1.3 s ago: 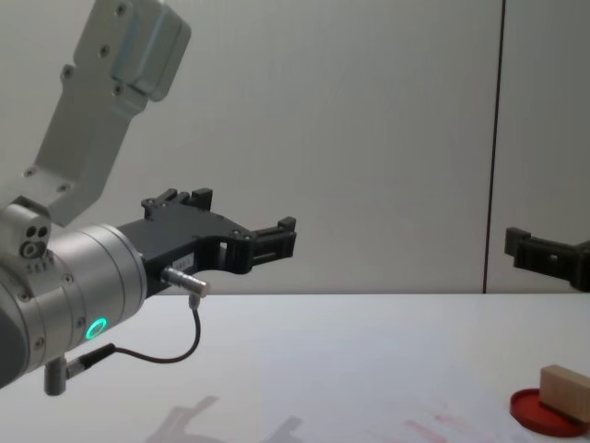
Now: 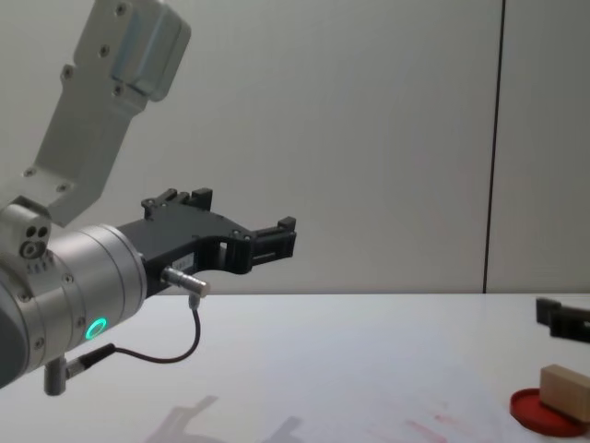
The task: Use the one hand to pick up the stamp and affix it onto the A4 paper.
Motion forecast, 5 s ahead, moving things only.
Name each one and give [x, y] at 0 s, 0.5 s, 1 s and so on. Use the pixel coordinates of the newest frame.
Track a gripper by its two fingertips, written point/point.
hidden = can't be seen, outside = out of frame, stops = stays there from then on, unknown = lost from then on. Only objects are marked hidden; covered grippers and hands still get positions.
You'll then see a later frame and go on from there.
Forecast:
wooden block stamp: [568, 394] [568, 394] [568, 394] [568, 393] [560, 382] [520, 342] [452, 339] [397, 360] [369, 387] [363, 401] [376, 367]
right gripper: [545, 311]/[588, 286] [547, 359]/[588, 331] [549, 389]/[588, 364] [556, 397]/[588, 379] [560, 385]/[584, 375] [520, 345]/[546, 336] [450, 341]/[476, 333] [394, 363]/[420, 354] [365, 389]/[391, 379] [361, 404]/[386, 394] [374, 371]/[399, 362]

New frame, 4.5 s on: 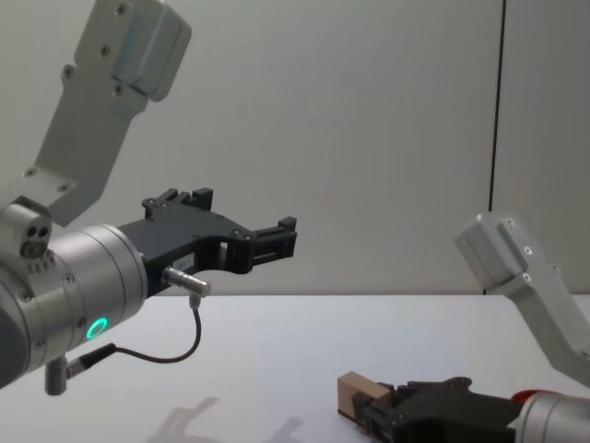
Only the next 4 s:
wooden block stamp: [363, 401] [376, 367] [389, 334] [431, 313] [495, 324] [536, 342] [552, 360] [556, 372] [559, 382]
right gripper: [361, 404]/[386, 394] [374, 371]/[399, 362] [387, 338]/[412, 330] [429, 317]/[455, 309] [494, 329]/[520, 321] [534, 347]/[560, 339] [551, 366]/[578, 356] [549, 375]/[582, 361] [542, 381]/[583, 359]

